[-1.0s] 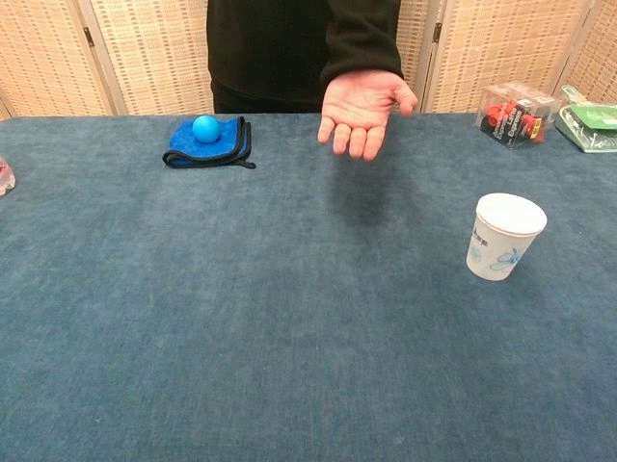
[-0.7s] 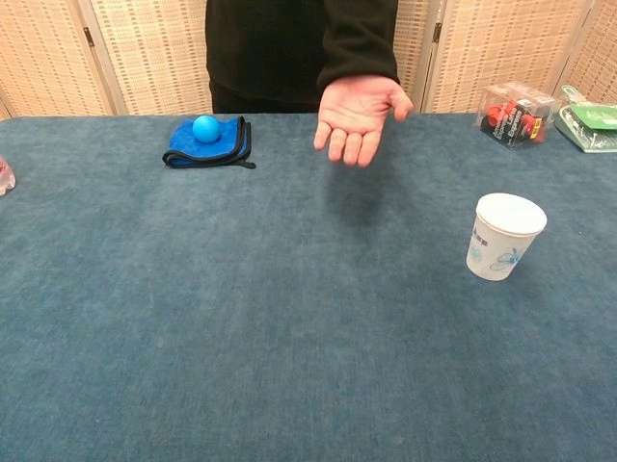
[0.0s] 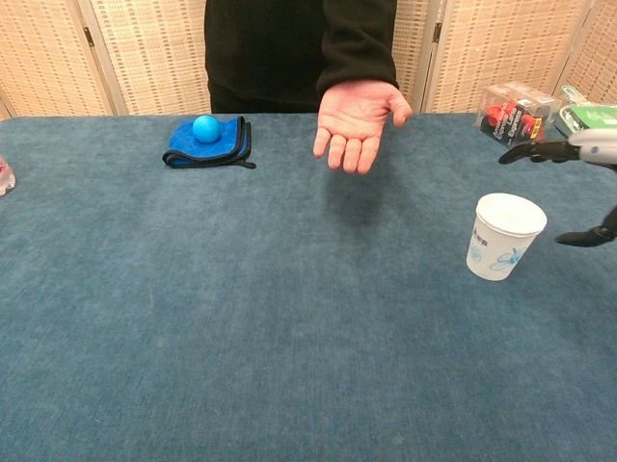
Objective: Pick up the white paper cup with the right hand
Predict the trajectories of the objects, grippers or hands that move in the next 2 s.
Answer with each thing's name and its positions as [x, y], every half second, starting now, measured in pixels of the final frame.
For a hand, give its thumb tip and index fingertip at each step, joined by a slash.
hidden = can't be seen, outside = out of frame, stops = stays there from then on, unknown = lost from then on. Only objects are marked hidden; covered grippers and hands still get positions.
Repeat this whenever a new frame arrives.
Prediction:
white paper cup with blue flowers: [504, 236] [504, 236] [504, 212] [430, 114] [374, 95]
human hand on the left: [399, 124]/[362, 171] [395, 127]/[360, 175] [403, 136]/[365, 181] [411, 139]/[373, 181] [411, 141]/[372, 176]
right five-fingered robot hand: [557, 240]/[500, 161] [493, 249]/[443, 181] [486, 201]/[461, 187] [409, 102]/[386, 84] [349, 84]/[332, 66]

